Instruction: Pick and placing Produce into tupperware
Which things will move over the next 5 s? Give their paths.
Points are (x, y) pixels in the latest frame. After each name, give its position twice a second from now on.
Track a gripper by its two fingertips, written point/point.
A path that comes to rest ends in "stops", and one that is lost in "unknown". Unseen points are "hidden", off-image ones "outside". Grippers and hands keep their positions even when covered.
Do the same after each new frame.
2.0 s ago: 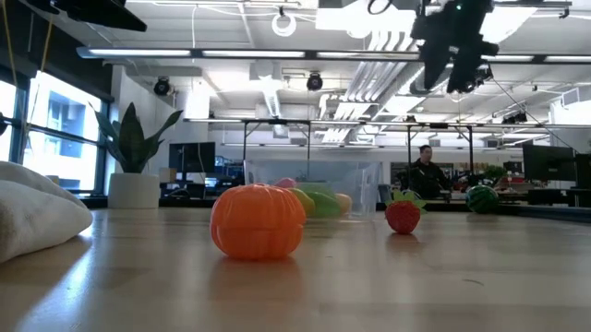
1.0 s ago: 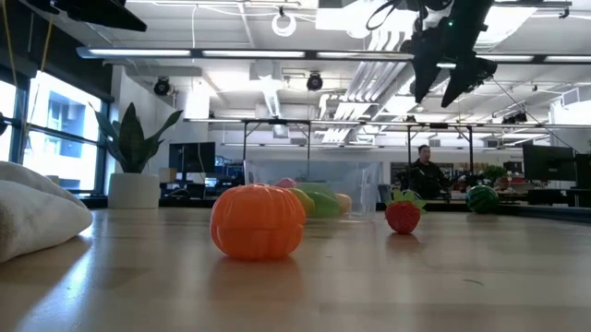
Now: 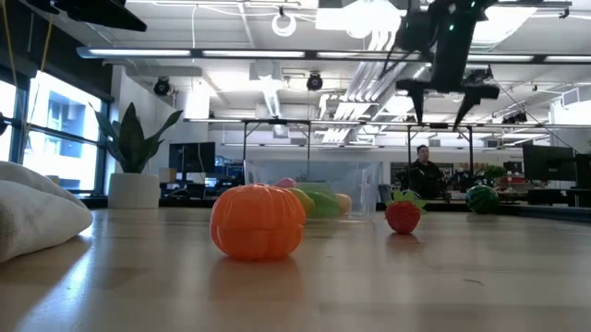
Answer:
robot's right gripper: (420, 127)/(451, 132) (442, 154)/(471, 156) (461, 172)/(489, 170) (466, 185)/(491, 183) (473, 194)/(496, 192) (477, 196)/(501, 194) (478, 201)/(504, 199) stops

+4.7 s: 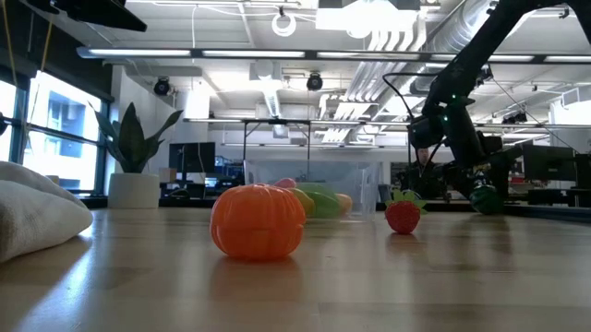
toy watermelon: (486, 200) (486, 200) (486, 200) (486, 200) (487, 200) (485, 197) (481, 193) (465, 176) (436, 145) (401, 119) (367, 112)
robot's right gripper: (475, 202)/(506, 200) (474, 203)/(505, 200) (472, 210)/(503, 209) (475, 209)/(505, 208) (476, 209)/(506, 208) (481, 209)/(506, 208) (473, 202)/(497, 202) (453, 182)/(479, 185) (419, 149)/(446, 156) (386, 124)/(412, 138) (350, 96)/(370, 117)

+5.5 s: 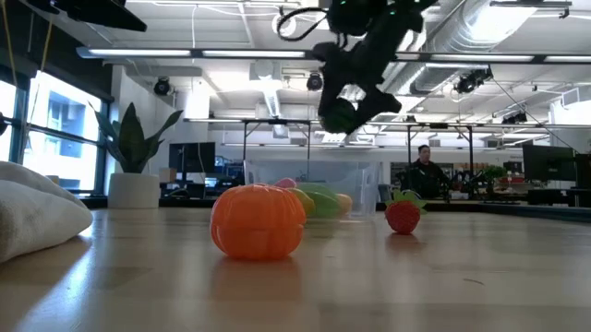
toy watermelon: (337, 115) (326, 158) (325, 170) (324, 172) (323, 177) (320, 181) stops
robot's right gripper: (320, 117)/(344, 134) (312, 167)/(337, 171) (313, 180)/(338, 181) (311, 185)/(336, 185) (309, 191)/(334, 192) (304, 191)/(335, 193) (301, 177)/(333, 180) (321, 131)/(351, 131) (354, 80)/(392, 79) (448, 56)/(508, 67) outside

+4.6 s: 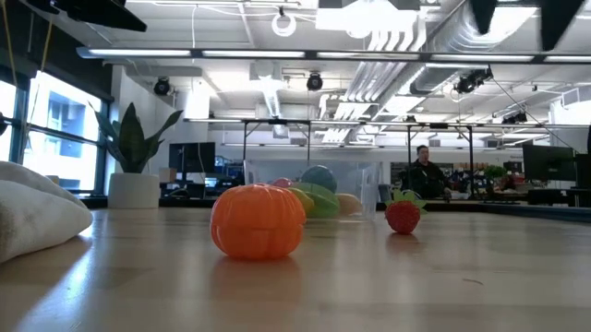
robot's right gripper: (481, 40)/(544, 52) outside outside outside outside outside outside outside outside outside outside

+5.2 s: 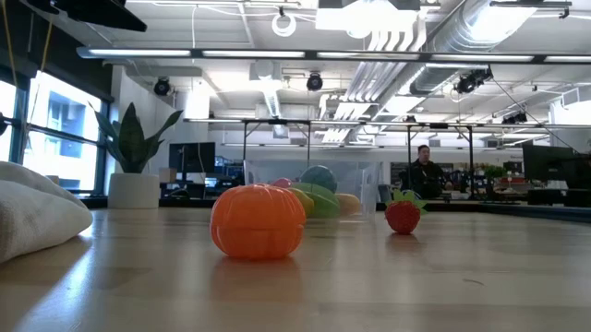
green toy pear: hidden hidden (545, 43) (363, 38) (334, 115) (343, 154) (340, 167) (340, 174) (345, 196) stops
robot's right gripper: outside outside (546, 57)/(536, 94) (334, 37)/(348, 56) (324, 130)/(340, 136) (331, 171)/(348, 176) (327, 183)/(344, 188) (325, 182)/(343, 188) (325, 187)/(344, 192) (315, 160)/(334, 168) (368, 99)/(395, 104)

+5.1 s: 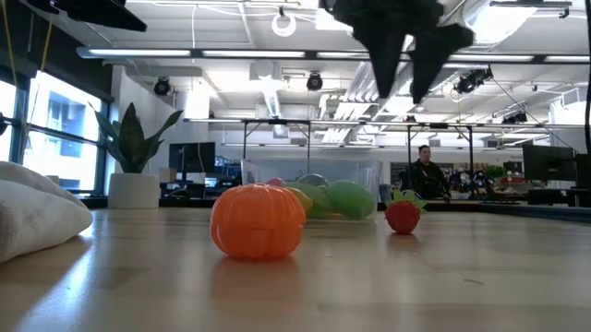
robot's right gripper: (384, 101)/(414, 105) (403, 159)/(450, 176) (385, 182)/(436, 201) (371, 201)/(422, 218) (380, 218)/(431, 231) (377, 222)/(425, 235) (377, 224)/(422, 234) (370, 222)/(411, 231) (369, 222)/(405, 230) (370, 223)/(403, 231) (378, 225)/(420, 235)

